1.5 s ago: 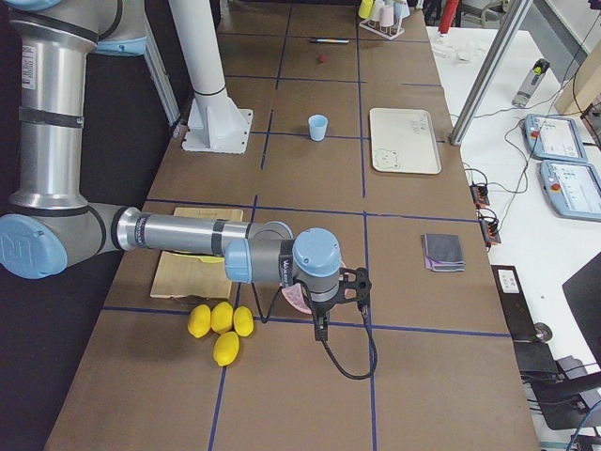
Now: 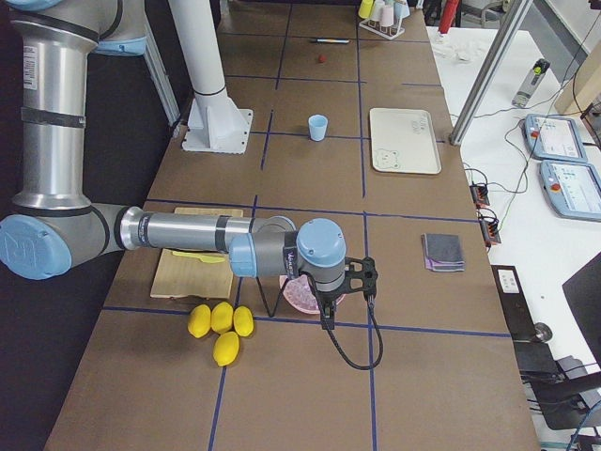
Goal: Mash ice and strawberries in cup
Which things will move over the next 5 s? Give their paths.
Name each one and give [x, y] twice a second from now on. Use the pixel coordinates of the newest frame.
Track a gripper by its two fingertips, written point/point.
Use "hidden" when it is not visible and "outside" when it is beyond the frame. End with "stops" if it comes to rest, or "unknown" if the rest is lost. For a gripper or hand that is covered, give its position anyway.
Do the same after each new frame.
robot's right gripper: [330, 287]/[329, 321] [334, 273]/[338, 306] [336, 259]/[341, 289] [331, 257]/[336, 282] [328, 260]/[334, 282] [324, 265]/[330, 286] [320, 267]/[326, 287] stops

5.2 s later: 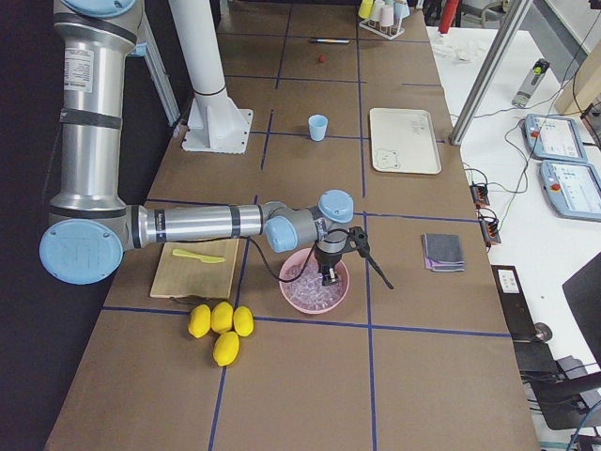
clear ice cube: [331, 285] [333, 274] [337, 249] [341, 194] [344, 143] [335, 132] [326, 121] [319, 114] hidden hidden hidden
robot's right gripper: [321, 270]/[326, 285] [323, 273]/[325, 280] [333, 245]/[335, 252] [351, 181]/[353, 188] [336, 130]/[336, 135] [322, 108]/[323, 112] [320, 108]/[320, 112] [319, 111]/[319, 114] [318, 109]/[319, 116] [325, 101]/[326, 116] [333, 118]/[337, 135]

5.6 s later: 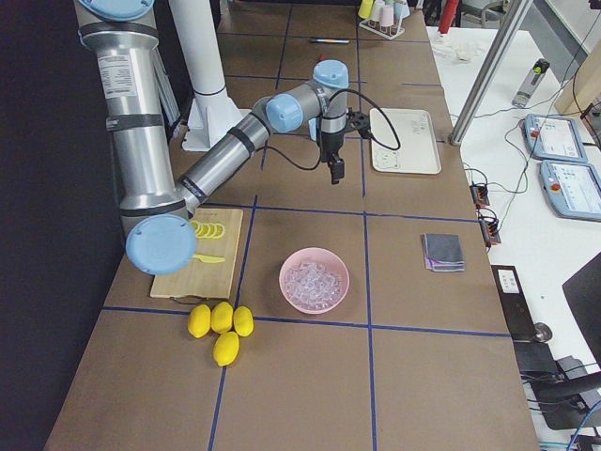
robot's right gripper: [325, 167]/[335, 187] [310, 217]/[323, 240] [306, 256]/[320, 280] [306, 268]/[319, 291] [305, 274]/[317, 294] [301, 275]/[312, 293] [300, 278]/[310, 295] stops

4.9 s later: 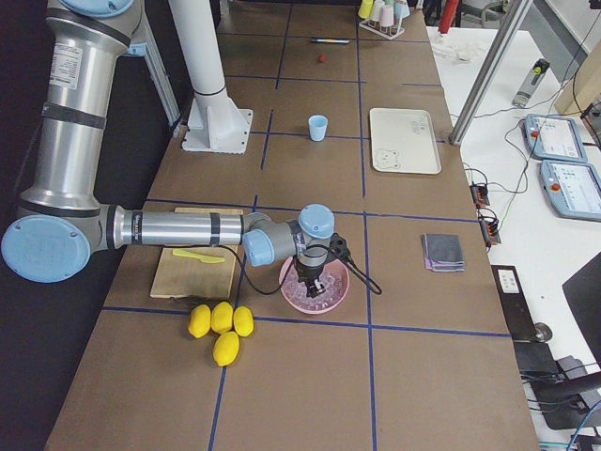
clear ice cube: [318, 295] [318, 295] [318, 295] [320, 294] [331, 269] [354, 206] [340, 169] [325, 133] [317, 115] [316, 117] hidden
robot's right gripper: [302, 281]/[310, 295] [302, 282]/[310, 296] [303, 284]/[309, 295] [307, 285]/[310, 291] [315, 271]/[318, 278] [342, 204]/[345, 210] [338, 139]/[339, 144] [321, 113]/[321, 117] stops

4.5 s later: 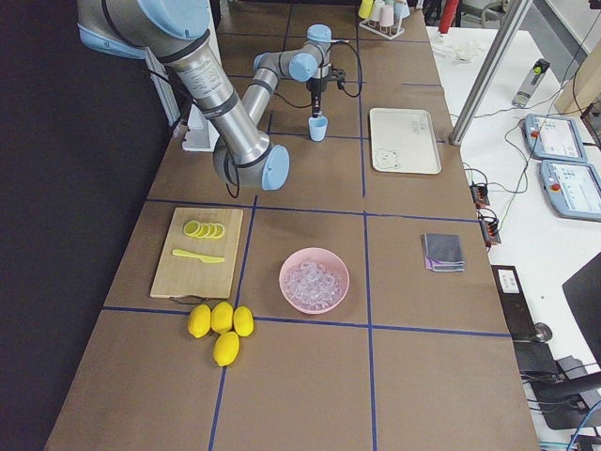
robot's left gripper: outside outside outside outside outside/[342, 2] stops
robot's right gripper: [315, 115]/[316, 118] [316, 114]/[316, 118] [317, 107]/[318, 119] [329, 110]/[330, 126] [337, 141]/[343, 160] [330, 194]/[339, 217] [321, 228]/[332, 253] [317, 248]/[327, 273] [314, 260]/[321, 280] [310, 262]/[317, 279] [308, 266]/[315, 283]

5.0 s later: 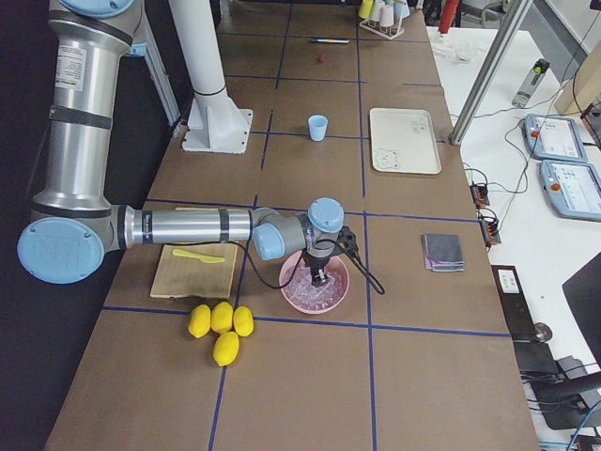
clear ice cube: [319, 286] [319, 286] [319, 286] [319, 286] [322, 281] [324, 261] [326, 200] [327, 139] [323, 122] [317, 119] [317, 119]
robot's right gripper: [308, 266]/[314, 283] [307, 268]/[313, 283] [306, 269]/[312, 284] [307, 272]/[311, 283] [310, 271]/[312, 277] [316, 255]/[318, 262] [337, 185]/[339, 191] [329, 130]/[329, 134] [318, 116]/[318, 120] stops

